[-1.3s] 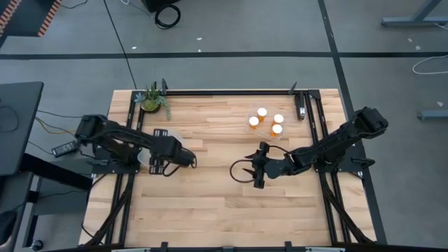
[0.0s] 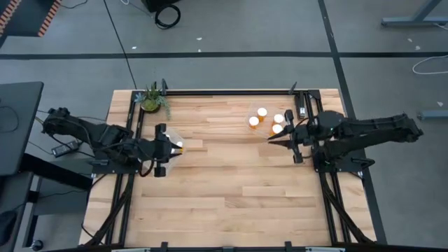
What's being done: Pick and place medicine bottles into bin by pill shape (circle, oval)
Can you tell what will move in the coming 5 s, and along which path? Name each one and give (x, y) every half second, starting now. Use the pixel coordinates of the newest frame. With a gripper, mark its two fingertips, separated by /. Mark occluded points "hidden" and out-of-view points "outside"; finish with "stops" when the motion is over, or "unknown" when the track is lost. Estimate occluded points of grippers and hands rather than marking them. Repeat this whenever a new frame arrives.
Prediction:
robot's left gripper: (181, 148)/(181, 153) (179, 148)/(179, 151) (173, 146)/(173, 148) (172, 151)/(172, 153) (172, 166)/(172, 166) (169, 174)/(169, 174) stops
robot's right gripper: (268, 143)/(267, 141) (270, 141)/(270, 141) (286, 136)/(286, 136) (285, 137)/(285, 137) stops

